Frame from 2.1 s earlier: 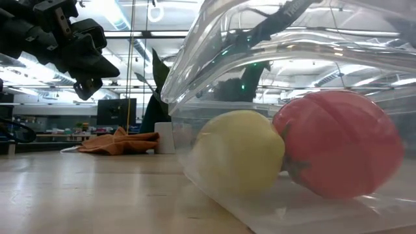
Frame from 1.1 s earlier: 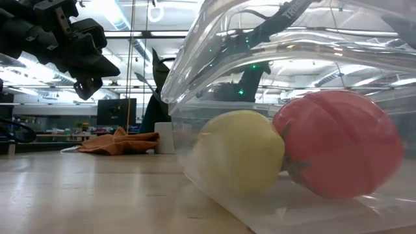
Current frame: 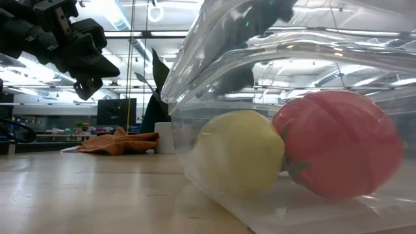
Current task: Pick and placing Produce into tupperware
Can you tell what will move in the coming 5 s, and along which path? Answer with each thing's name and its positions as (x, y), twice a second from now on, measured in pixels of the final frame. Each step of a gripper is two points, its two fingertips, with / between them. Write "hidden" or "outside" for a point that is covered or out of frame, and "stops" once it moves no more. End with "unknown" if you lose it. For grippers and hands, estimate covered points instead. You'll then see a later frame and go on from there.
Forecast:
bright green toy vegetable: (224, 79) (251, 66) (274, 60) (278, 90) (286, 127) (290, 145) stops
red toy tomato: (338, 144) (338, 144) (339, 144) (345, 145) (352, 145) stops
robot's right gripper: (192, 80)/(200, 88) (219, 13)/(220, 40) (283, 50)/(269, 79) (303, 87)/(286, 111) (316, 84)/(293, 114) (305, 25)/(288, 63) (304, 25)/(294, 50) (232, 89)/(238, 93) (230, 125)/(240, 127) (225, 121)/(238, 123) (222, 122)/(234, 122)

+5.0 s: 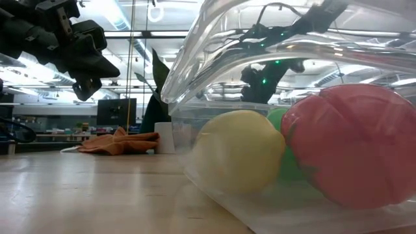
robot's right gripper: (222, 122)/(234, 122) (217, 139)/(229, 136) (208, 140)/(221, 136) (207, 143)/(221, 140) (204, 138)/(215, 137) (207, 141)/(215, 140) (207, 139)/(214, 138) (204, 131)/(211, 130) (202, 118)/(208, 116) (195, 71)/(198, 75) outside/(225, 4)

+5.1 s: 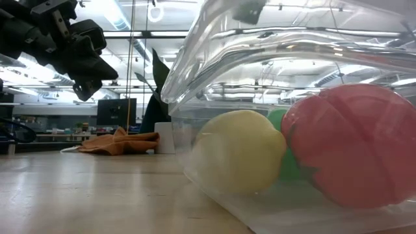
bright green toy vegetable: (291, 145) (291, 145) (292, 145) (296, 146) (303, 145) (309, 145) stops
light green round toy produce: hidden hidden (267, 51) (249, 79) (238, 103) (225, 140) (216, 144) stops
robot's left gripper: (117, 77)/(117, 75) (115, 77)/(115, 74) (114, 76)/(113, 74) (114, 76)/(113, 74) (114, 75)/(114, 74) (114, 76)/(113, 74) (114, 76)/(113, 74) (114, 75)/(114, 74) (114, 75)/(114, 74) (117, 77)/(116, 76) (127, 47)/(127, 47)
robot's right gripper: outside outside (269, 17)/(250, 56) (254, 66)/(242, 90) (254, 61)/(240, 89) (261, 50)/(241, 89) (260, 19)/(243, 62) outside/(284, 16) (297, 82)/(300, 95) (247, 100)/(256, 107) (248, 103)/(254, 110)

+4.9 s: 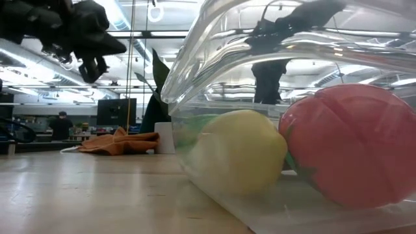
robot's left gripper: (125, 50)/(125, 50) (153, 58)/(153, 58) (204, 57)/(204, 57) (200, 89)/(201, 89) (184, 97)/(185, 97) (172, 97)/(173, 97) stops
robot's right gripper: (248, 103)/(254, 110) (247, 99)/(251, 107) (242, 94)/(243, 102) (235, 105)/(234, 111) (221, 121)/(217, 117) (211, 127)/(211, 121) (211, 138)/(212, 130) (210, 135)/(212, 128) (204, 136)/(206, 130) (205, 145)/(206, 140) (203, 144)/(204, 140)

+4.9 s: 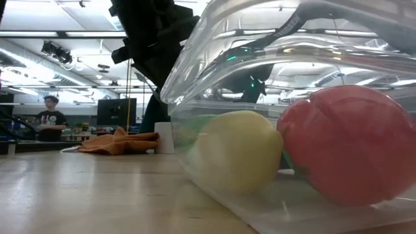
dark green toy pepper: hidden hidden hidden hidden hidden hidden (266, 14) hidden (296, 13) (283, 78) (281, 88)
robot's left gripper: (174, 96)/(176, 96) (176, 95)/(176, 95) (176, 95)/(176, 95) (176, 95)/(177, 95) (175, 95)/(177, 95) (179, 94)/(179, 94) (180, 92)/(180, 92) (162, 83)/(163, 82) (116, 65)/(116, 64) (86, 59)/(86, 57) (82, 57)/(82, 57)
robot's right gripper: (204, 145)/(205, 140) (201, 142)/(202, 138) (201, 141)/(202, 138) (202, 136)/(203, 134) (216, 128)/(216, 127) (238, 111)/(237, 113) (269, 49)/(262, 61) outside outside (296, 39)/(276, 74) (295, 59)/(272, 91)

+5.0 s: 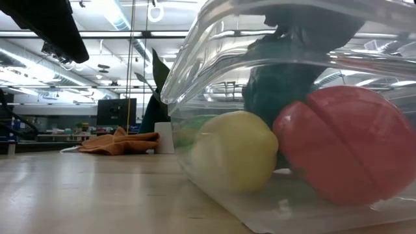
dark green toy pepper: (281, 88) (283, 117) (283, 140) stops
robot's left gripper: (82, 57)/(82, 57) (86, 57)/(86, 56) (85, 56)/(85, 55) (90, 58)/(90, 56) (117, 68)/(117, 67) (140, 76)/(140, 76) (169, 81)/(170, 81) (186, 74)/(187, 74) (203, 59)/(203, 58) outside outside
robot's right gripper: (295, 59)/(272, 91) (298, 72)/(271, 103) (313, 26)/(280, 66) outside (291, 21)/(291, 21) (320, 7)/(320, 7) (340, 3)/(340, 3) (337, 3)/(337, 3) (332, 14)/(332, 14) (331, 21)/(331, 21) (330, 24)/(330, 24)

